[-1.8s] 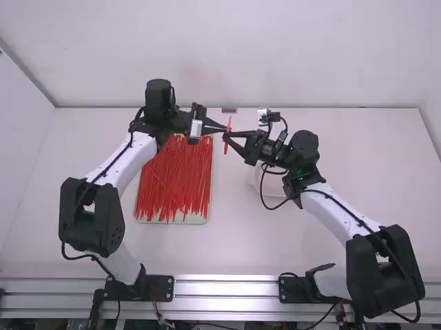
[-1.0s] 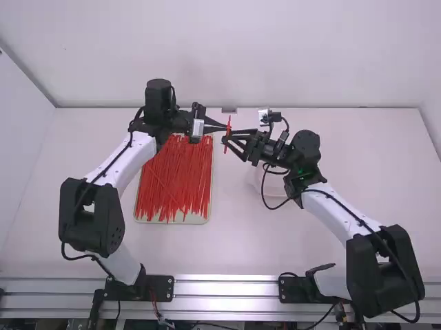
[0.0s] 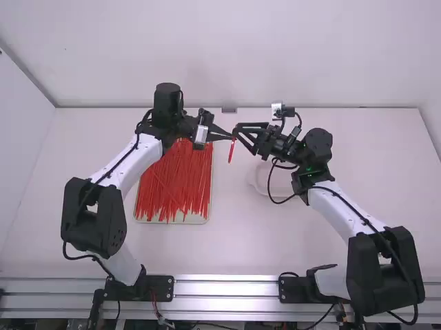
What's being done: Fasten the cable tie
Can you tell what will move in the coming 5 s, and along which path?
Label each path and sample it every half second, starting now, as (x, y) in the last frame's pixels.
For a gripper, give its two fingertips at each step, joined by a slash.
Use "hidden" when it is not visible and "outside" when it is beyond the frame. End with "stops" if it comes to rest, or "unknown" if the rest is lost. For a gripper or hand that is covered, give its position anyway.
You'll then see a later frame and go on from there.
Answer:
robot's left gripper: (237, 138)/(237, 138) (238, 139)/(238, 139) (239, 139)/(239, 139) (240, 140)/(240, 140) (240, 141)/(240, 141) (239, 143)/(239, 143) stops

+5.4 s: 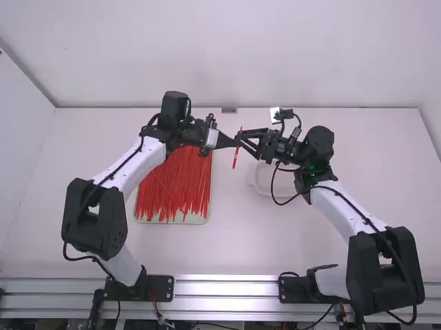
red cable tie: (237, 149) (237, 150) (238, 152) (238, 153) (237, 157) (235, 162) (234, 164) stops
robot's left gripper: (241, 145)/(241, 145) (242, 146)/(242, 146) (241, 148)/(241, 148) (241, 151)/(241, 151) (240, 156)/(240, 156) (238, 164)/(238, 164) (236, 174)/(236, 174) (236, 173)/(236, 173) (236, 173)/(236, 173) (235, 178)/(235, 178) (234, 182)/(234, 182)

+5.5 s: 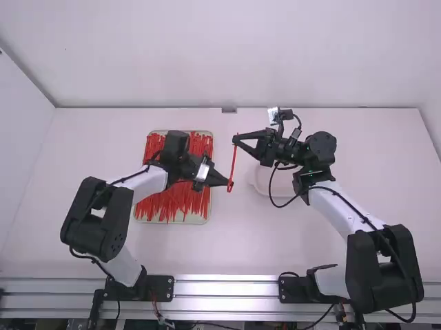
red cable tie: (233, 167) (232, 168) (232, 168) (234, 166) (236, 156) (235, 142) (235, 134) (234, 135) (246, 130) (264, 132) (271, 143)
robot's left gripper: (233, 185)/(233, 185) (233, 188)/(233, 188) (232, 189)/(232, 189) (234, 191)/(234, 191) (237, 177)/(237, 177) (239, 162)/(239, 162) (239, 156)/(239, 156) (239, 159)/(239, 159) (239, 145)/(238, 175) (239, 142)/(241, 167) (236, 130)/(244, 152)
robot's right gripper: (235, 137)/(235, 137) (235, 136)/(235, 136) (235, 136)/(235, 136) (240, 130)/(241, 126) (251, 136)/(256, 133) (238, 149)/(242, 141) (231, 152)/(233, 147) (230, 150)/(230, 150) (240, 144)/(240, 144) (260, 143)/(260, 143) (266, 154)/(266, 154)

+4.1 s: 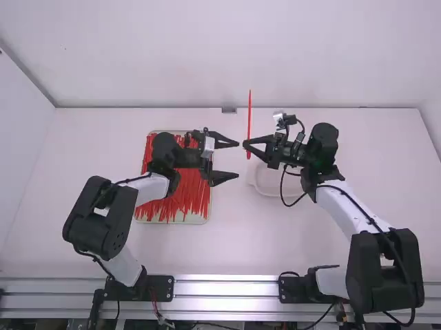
red cable tie: (249, 129) (267, 133) (274, 145) (282, 157) (283, 171) stops
robot's left gripper: (239, 144)/(239, 174) (240, 137)/(243, 161) (234, 130)/(242, 152) (224, 135)/(237, 156) (223, 136)/(236, 156) (221, 144)/(234, 161) (203, 133)/(219, 147) (164, 135)/(180, 140) (150, 165)/(156, 165) (150, 192)/(150, 192) (149, 198)/(149, 198)
robot's right gripper: (244, 143)/(244, 143) (262, 145)/(262, 145) (267, 156)/(267, 156) (282, 166)/(282, 166) (266, 170)/(291, 170) (269, 164)/(296, 164) (288, 156)/(314, 157) (305, 168)/(323, 168) (307, 196)/(314, 197) (311, 198)/(311, 198) (316, 191)/(316, 191)

